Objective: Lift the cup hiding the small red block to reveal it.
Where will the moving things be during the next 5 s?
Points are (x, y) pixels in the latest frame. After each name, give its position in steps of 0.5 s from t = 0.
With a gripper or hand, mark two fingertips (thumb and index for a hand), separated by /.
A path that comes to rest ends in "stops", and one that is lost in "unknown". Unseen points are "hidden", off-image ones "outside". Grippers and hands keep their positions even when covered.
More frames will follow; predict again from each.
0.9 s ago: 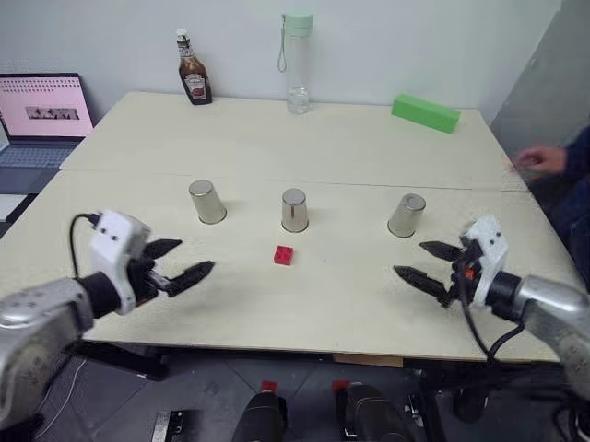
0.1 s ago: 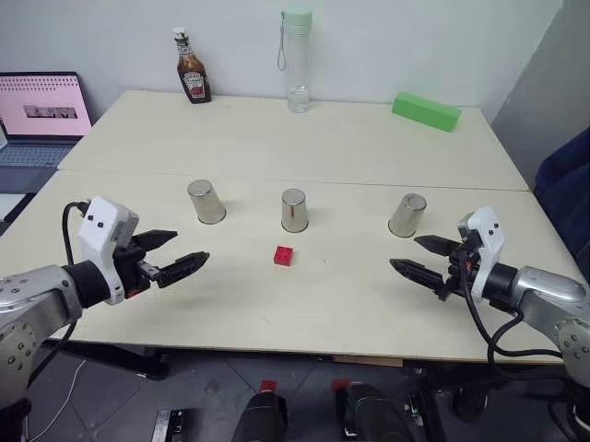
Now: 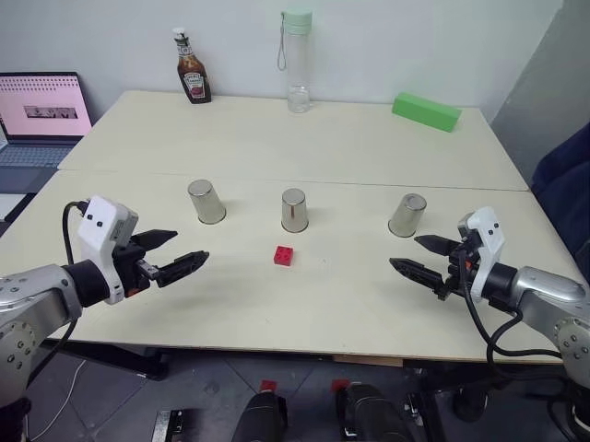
steel cup: (294, 210) (289, 208) (285, 207) (282, 252) (291, 221) (293, 215) (248, 195) (205, 206) stops
steel cup: (207, 202) (207, 202) (207, 202) (207, 202) (207, 202) (207, 202) (276, 218) (298, 213) stops
left gripper: (178, 233)/(209, 253) (179, 233)/(210, 254) (181, 234)/(211, 255) (182, 234)/(211, 255) (182, 234)/(211, 255) (181, 232)/(210, 254) (181, 230)/(211, 252) (181, 232)/(210, 254) (178, 231)/(208, 254) (174, 221)/(211, 242) (172, 212)/(213, 220)
right gripper: (414, 239)/(389, 260) (414, 240)/(389, 260) (415, 241)/(390, 261) (416, 242)/(391, 262) (415, 241)/(390, 261) (414, 241)/(389, 260) (415, 240)/(390, 259) (416, 241)/(390, 260) (390, 245)/(367, 270) (351, 223)/(328, 248) (336, 232)/(319, 266)
hand on the left: outside outside outside outside outside (231, 180)/(183, 194) (289, 218)/(263, 226) (302, 224)/(286, 227) (358, 46)/(338, 22) outside outside
hand on the right: outside outside (293, 210)/(267, 208) (295, 258)/(265, 256) (301, 228)/(275, 226) (303, 226)/(278, 223) (256, 208)/(235, 201) (213, 224)/(196, 211) (398, 143)/(388, 137) outside outside

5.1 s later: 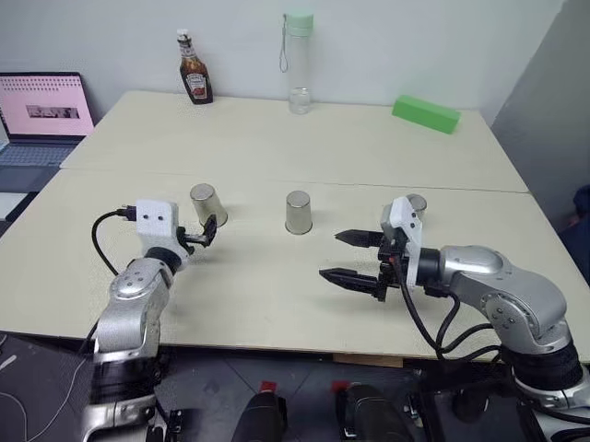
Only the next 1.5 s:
steel cup: (208, 205) (208, 205) (209, 199) (154, 208)
left gripper: (171, 210)/(214, 215) (188, 198)/(229, 201) (194, 195)/(224, 196) (140, 203)/(171, 204)

